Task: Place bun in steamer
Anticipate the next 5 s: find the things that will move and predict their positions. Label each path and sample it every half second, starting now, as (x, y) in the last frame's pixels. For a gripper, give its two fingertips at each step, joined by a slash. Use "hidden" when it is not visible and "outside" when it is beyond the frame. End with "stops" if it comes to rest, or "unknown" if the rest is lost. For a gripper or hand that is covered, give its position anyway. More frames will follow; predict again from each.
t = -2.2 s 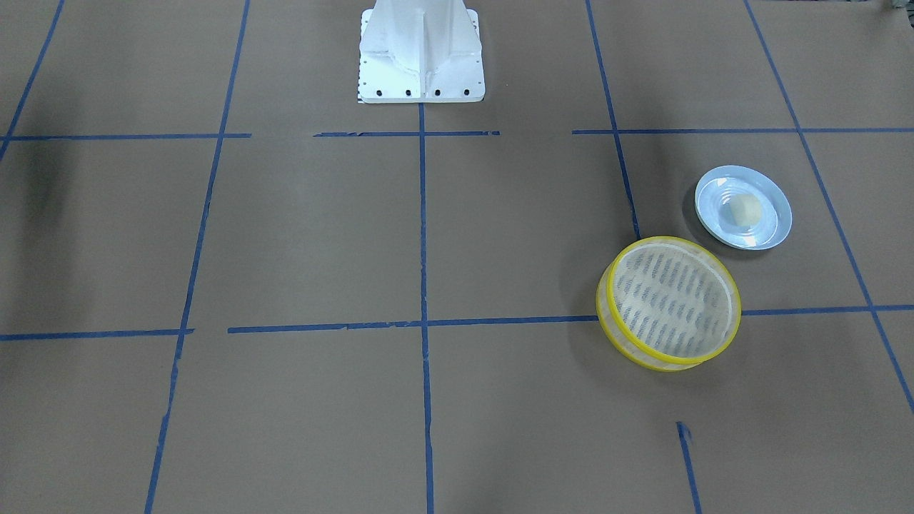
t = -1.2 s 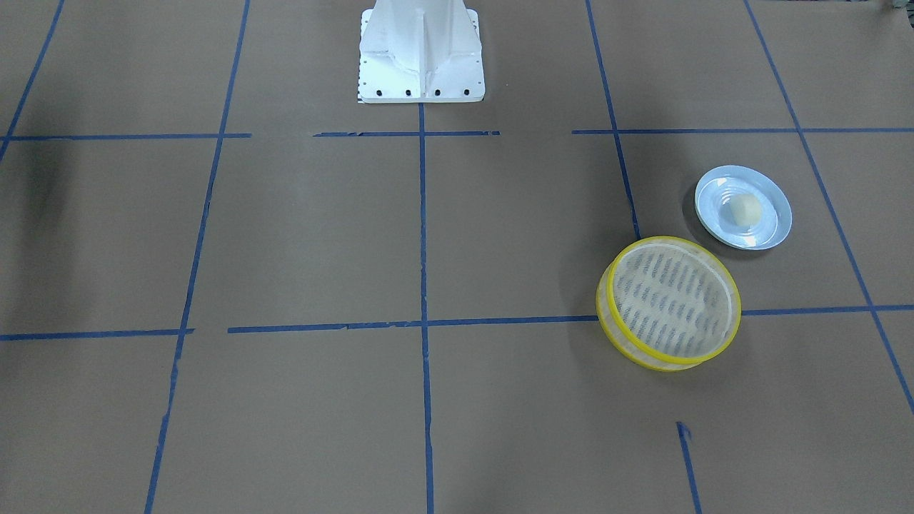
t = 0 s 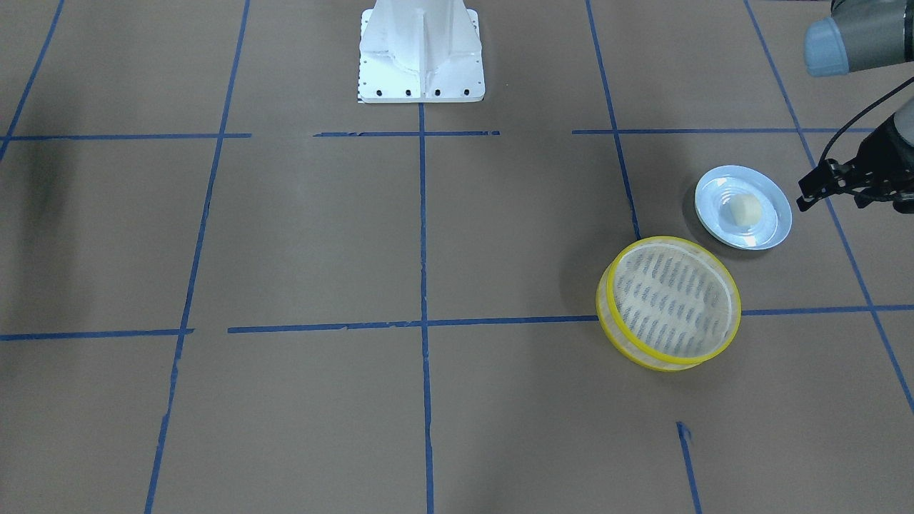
robot's left gripper: (858, 203)/(804, 206) (819, 204)/(771, 207) (794, 202)/(748, 206) (784, 210)/(741, 213) (771, 208)/(728, 210) (761, 203)/(720, 205) (757, 202)/(727, 203) (755, 202)/(728, 203) (750, 203)/(731, 204) (745, 203)/(736, 204) (749, 193)/(742, 193)

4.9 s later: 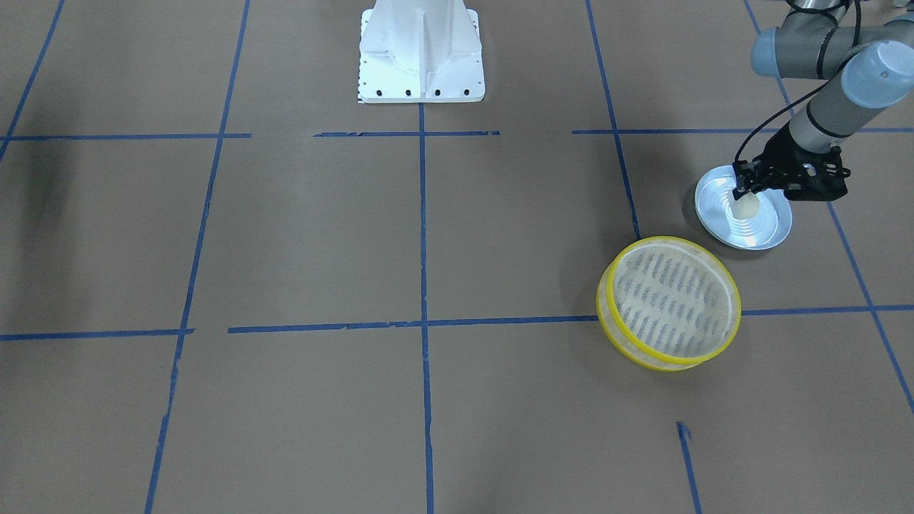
white bun: (744, 204) (738, 224) (732, 243) (720, 265) (692, 293) (677, 298) (671, 293) stops
robot's left gripper: (744, 197)/(737, 197) (795, 185)/(786, 186) (796, 210)/(786, 210) (708, 262)/(697, 262) (686, 289)/(676, 289) (682, 287)/(671, 287) (681, 284)/(659, 283) (697, 279)/(646, 276) (787, 272)/(727, 263) outside/(910, 222) outside

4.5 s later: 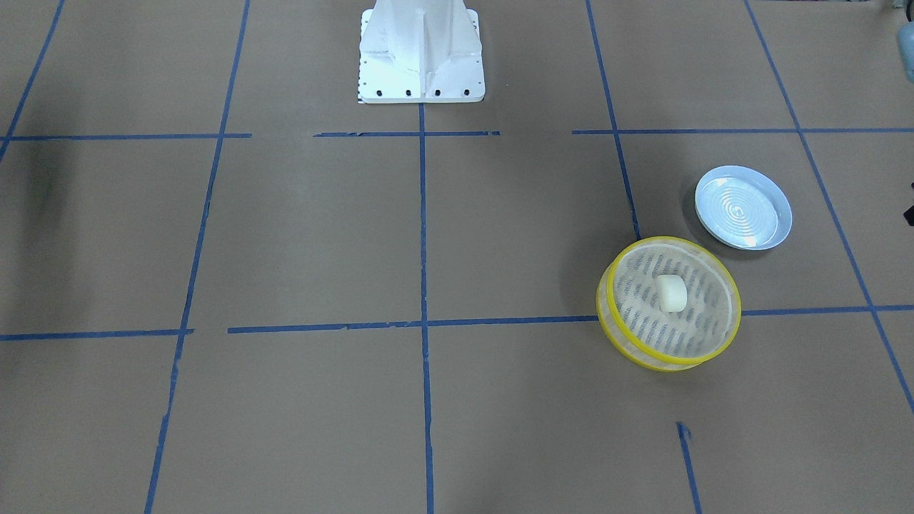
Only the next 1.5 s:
robot's left gripper: outside/(903, 224) outside outside outside

